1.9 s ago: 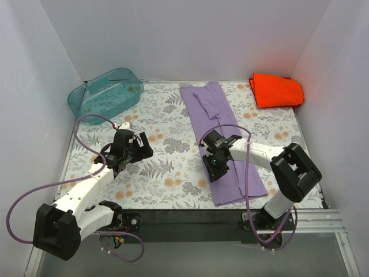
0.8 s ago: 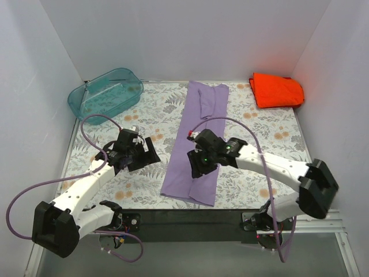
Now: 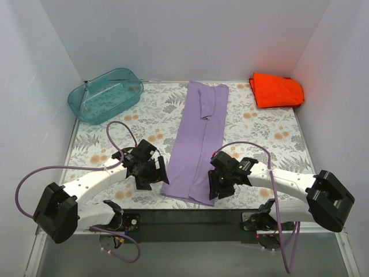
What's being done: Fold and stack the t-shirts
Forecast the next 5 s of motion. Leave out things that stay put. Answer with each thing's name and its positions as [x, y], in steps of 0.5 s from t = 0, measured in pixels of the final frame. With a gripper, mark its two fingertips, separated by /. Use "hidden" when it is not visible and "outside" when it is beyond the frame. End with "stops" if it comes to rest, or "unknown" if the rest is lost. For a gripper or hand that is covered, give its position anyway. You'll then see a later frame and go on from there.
purple t-shirt: [197, 144] [197, 144] [197, 144] [197, 144] [197, 144] [197, 144] [194, 157] [197, 137] [198, 132] stops
robot's left gripper: [152, 189]/[169, 183] [153, 192]/[171, 186] [155, 194]/[171, 189] [158, 197]/[169, 195] [159, 192]/[169, 190] [163, 195]/[165, 195] [164, 210]/[166, 209] [173, 155]/[175, 155] [174, 131]/[175, 130] [174, 133]/[175, 133] [167, 134]/[175, 131]
robot's right gripper: [210, 198]/[218, 198] [208, 202]/[214, 201] [212, 202]/[212, 202] [212, 202]/[212, 202] [212, 202]/[212, 202] [212, 202]/[212, 202] [212, 213]/[212, 213] [222, 157]/[222, 157] [225, 134]/[225, 134] [222, 135]/[222, 135] [220, 131]/[224, 130]

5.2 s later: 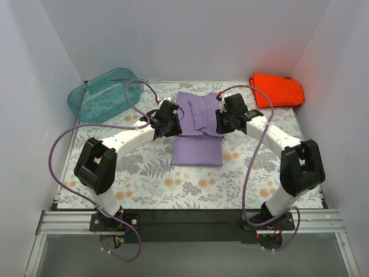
robot's left gripper: [176, 133]/[180, 132] [188, 155]/[191, 155] [188, 157]/[191, 156] [182, 160]/[186, 159] [179, 136]/[181, 135] [173, 135]/[176, 133] [180, 154]/[184, 152] [175, 172]/[178, 170] [162, 165]/[179, 158] [161, 170]/[180, 166] [161, 170]/[181, 166]
robot's right gripper: [217, 131]/[219, 131] [208, 141]/[209, 141] [206, 123]/[208, 123] [210, 133]/[212, 133] [209, 131]/[211, 132] [214, 132]/[216, 133] [206, 157]/[208, 158] [211, 166]/[213, 167] [215, 160]/[223, 160] [219, 168]/[227, 167] [216, 171]/[223, 170]

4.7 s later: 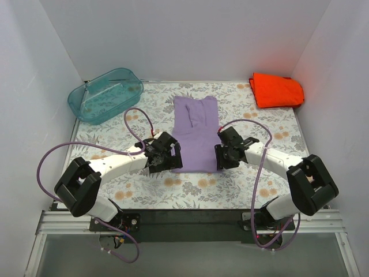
purple t-shirt: [197, 135] [197, 135] [197, 135] [197, 135] [194, 140] [184, 166] [182, 167] [180, 168] [177, 165] [174, 163] [171, 161]
robot's left gripper: [161, 170]/[180, 167] [162, 170]/[180, 167] [164, 170]/[180, 167] [170, 169]/[175, 168] [173, 170]/[175, 170] [174, 218]/[175, 218] [163, 198]/[165, 198] [154, 174]/[155, 173] [146, 158]/[147, 158] [143, 159]/[144, 158] [142, 157]/[143, 156]
robot's right gripper: [218, 169]/[225, 168] [217, 171]/[221, 171] [217, 171]/[217, 171] [217, 172]/[217, 172] [217, 171]/[217, 171] [215, 206]/[215, 206] [212, 192]/[212, 192] [200, 159]/[200, 159] [192, 140]/[192, 140] [185, 139]/[185, 139] [184, 136]/[184, 136]

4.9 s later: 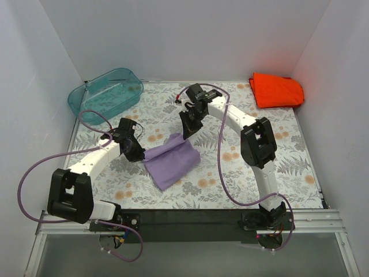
purple t-shirt: [171, 161] [171, 159] [170, 157] [170, 155] stops
robot's left gripper: [142, 158]/[143, 158] [142, 153]/[144, 153] [136, 153]/[147, 145] [146, 153]/[150, 150] [152, 154]/[155, 152] [150, 155]/[154, 152] [146, 145]/[149, 142] [146, 142]/[149, 138] [149, 143]/[156, 137] [158, 176]/[160, 173] [148, 170]/[153, 165]
robot's right gripper: [184, 138]/[184, 138] [186, 137]/[186, 137] [187, 134]/[191, 133] [176, 135]/[180, 134] [181, 157]/[183, 157] [189, 162]/[191, 163] [172, 127]/[174, 128] [177, 129]/[179, 131] [185, 136]/[187, 137] [192, 159]/[194, 161] [179, 158]/[180, 159]

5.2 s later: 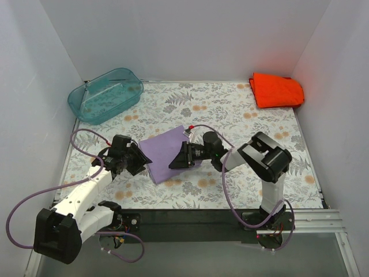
purple t-shirt: [170, 154] [170, 154] [171, 155] [171, 155] [171, 155] [171, 155] [170, 156] [170, 159] stops
robot's left gripper: [145, 168]/[151, 161] [144, 171]/[152, 164] [156, 167]/[169, 163] [182, 155]/[195, 159] [197, 159]/[204, 165] [196, 161]/[201, 166] [195, 166]/[196, 167] [189, 171]/[191, 172] [189, 173]/[191, 173] [191, 173]/[192, 173] [191, 173]/[194, 174]
robot's right gripper: [169, 166]/[171, 167] [172, 159]/[174, 161] [188, 158]/[190, 159] [216, 135]/[229, 138] [242, 144]/[259, 149] [240, 150]/[258, 155] [234, 153]/[250, 158] [218, 158]/[226, 166] [198, 159]/[204, 168] [187, 161]/[191, 166] [189, 163]/[189, 163]

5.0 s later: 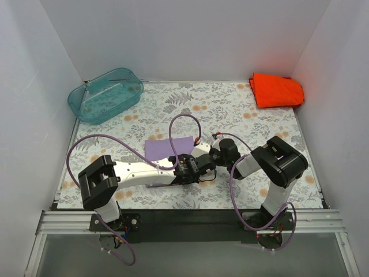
purple t-shirt: [170, 162] [183, 143] [205, 122] [239, 96] [255, 85] [265, 81] [275, 80] [277, 85] stops
robot's left gripper: [191, 173]/[193, 174] [176, 146]/[192, 148] [134, 142]/[149, 136] [136, 161]/[151, 155] [138, 164]/[153, 158] [138, 167]/[154, 161] [139, 168]/[155, 162] [140, 168]/[156, 162] [135, 152]/[152, 145] [114, 149]/[131, 139] [105, 153]/[120, 143]
robot's right gripper: [189, 163]/[189, 163] [194, 148]/[194, 148] [226, 117]/[226, 117] [256, 89]/[256, 89] [271, 81]/[271, 81] [284, 77]/[284, 77] [297, 75]/[297, 75] [293, 79]/[310, 77] [281, 59]/[307, 59] [279, 120]/[305, 121] [271, 143]/[295, 145]

